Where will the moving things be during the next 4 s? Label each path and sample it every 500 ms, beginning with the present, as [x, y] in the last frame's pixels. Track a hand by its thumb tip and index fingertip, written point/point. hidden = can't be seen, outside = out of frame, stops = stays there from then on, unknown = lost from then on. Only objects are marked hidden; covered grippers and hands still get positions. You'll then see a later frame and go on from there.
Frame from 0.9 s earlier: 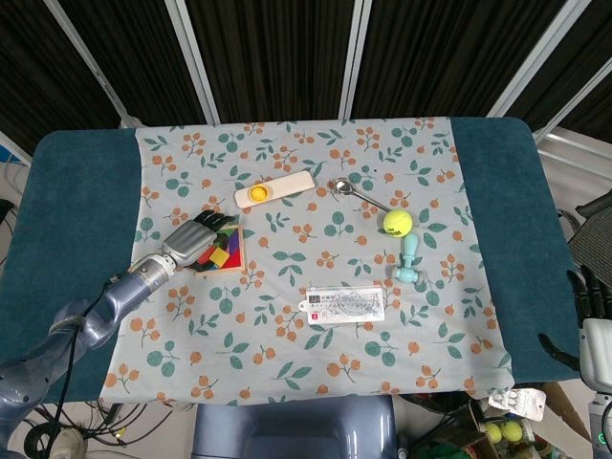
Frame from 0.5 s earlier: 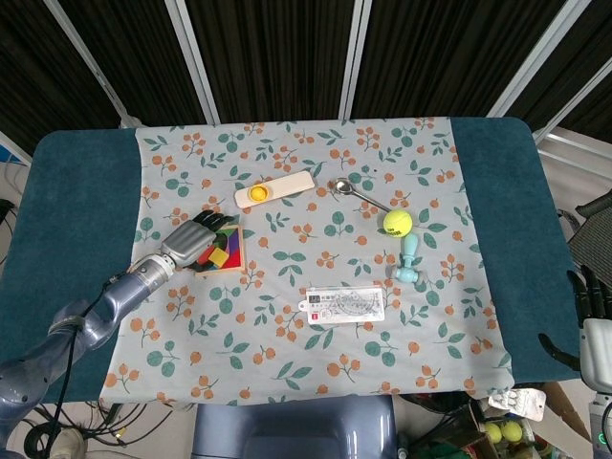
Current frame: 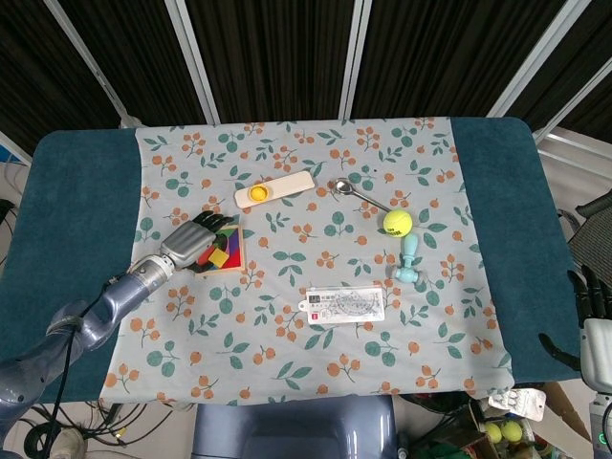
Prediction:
left robot hand: [212, 264]/[223, 248] [213, 266]/[226, 245] [211, 262]/[228, 236] [218, 264]/[232, 241] [217, 267]/[229, 253] [215, 268]/[226, 259] [215, 268]/[225, 261] [211, 267]/[223, 259] [207, 261]/[221, 232]

